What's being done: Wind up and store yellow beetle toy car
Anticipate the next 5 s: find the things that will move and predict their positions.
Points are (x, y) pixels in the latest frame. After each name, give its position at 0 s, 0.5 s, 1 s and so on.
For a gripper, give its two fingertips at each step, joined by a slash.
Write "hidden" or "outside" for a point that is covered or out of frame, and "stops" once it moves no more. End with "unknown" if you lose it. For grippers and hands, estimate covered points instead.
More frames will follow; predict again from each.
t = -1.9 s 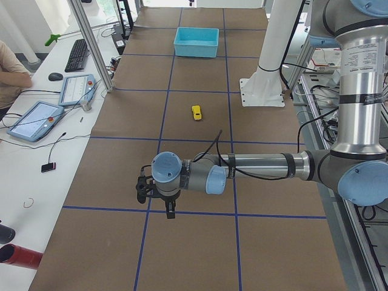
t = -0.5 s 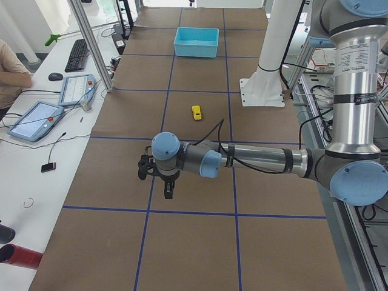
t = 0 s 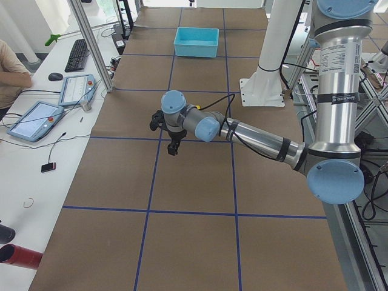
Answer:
robot's left gripper: (175, 150)/(184, 134) (183, 115)/(195, 105) (198, 101)/(211, 95) (194, 98)/(208, 97) (191, 101)/(205, 102) (188, 104)/(203, 104) (186, 107)/(200, 107) (187, 108)/(201, 108) (189, 109)/(202, 108) (190, 110)/(202, 109) (192, 110)/(199, 110)

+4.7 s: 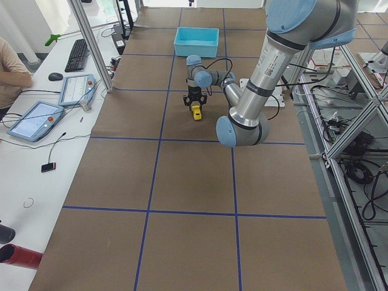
yellow beetle toy car: (196, 113) (197, 111) (198, 110) (199, 113) (199, 120) (199, 127) (200, 130) (200, 132) stops
robot's left gripper: (190, 110)/(201, 110) (192, 109)/(199, 108) (193, 103)/(201, 103) (194, 112)/(202, 112) (194, 118)/(202, 120) (195, 124)/(204, 125) (196, 128)/(204, 129) stops

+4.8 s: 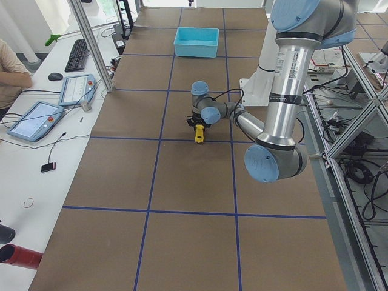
yellow beetle toy car: (199, 134) (200, 136) (200, 139) (201, 141) (201, 142) (201, 143) (201, 145) (201, 147) hidden (204, 95) (205, 84)
robot's left gripper: (196, 130)/(204, 131) (196, 132)/(204, 133) (197, 135)/(205, 136) (197, 137)/(205, 137) (197, 137)/(205, 138) (197, 139)/(205, 140) (197, 141)/(206, 141) (197, 142)/(206, 143) (189, 143)/(204, 145) (183, 143)/(199, 144) (176, 149)/(192, 146)

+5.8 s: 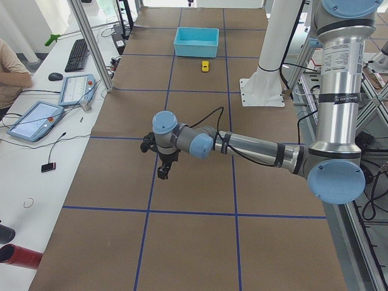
robot's left gripper: (166, 176)/(176, 160) (170, 198)/(175, 178) (174, 217)/(176, 194) (173, 222)/(177, 199) (177, 226)/(179, 203) stops
robot's right gripper: (189, 8)/(192, 4) (189, 8)/(192, 5) (189, 11)/(191, 7) (183, 13)/(183, 8) (183, 19)/(180, 15) (197, 35)/(189, 31) (207, 46)/(195, 42) (209, 54)/(197, 51) (212, 60)/(200, 58) (210, 65)/(198, 62) (209, 65)/(197, 63)

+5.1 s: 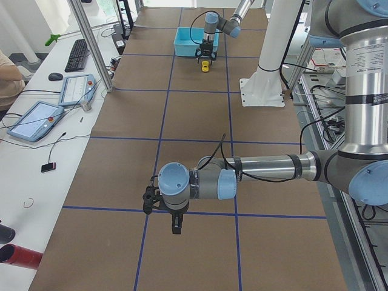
yellow beetle toy car: (205, 66) (205, 66) (205, 66) (203, 63) (201, 57) (200, 50) (200, 42) (200, 35) (199, 40) (198, 44) (197, 45)
robot's right gripper: (209, 66)/(197, 63) (209, 66)/(198, 64) (209, 67)/(199, 65) (209, 67)/(199, 65) (205, 64)/(199, 62) (200, 45)/(194, 43) (204, 31)/(198, 30) (201, 37)/(196, 36) (198, 43)/(193, 42) (199, 46)/(193, 46) (202, 43)/(191, 42)

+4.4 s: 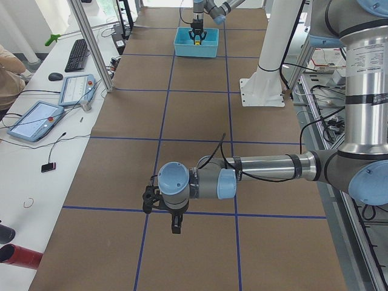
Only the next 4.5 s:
robot's right gripper: (199, 46)/(194, 46) (202, 44)/(192, 43) (199, 27)/(188, 24) (191, 6)/(183, 2) (189, 1)/outside (191, 6)/(192, 2) (194, 9)/(195, 5) stops

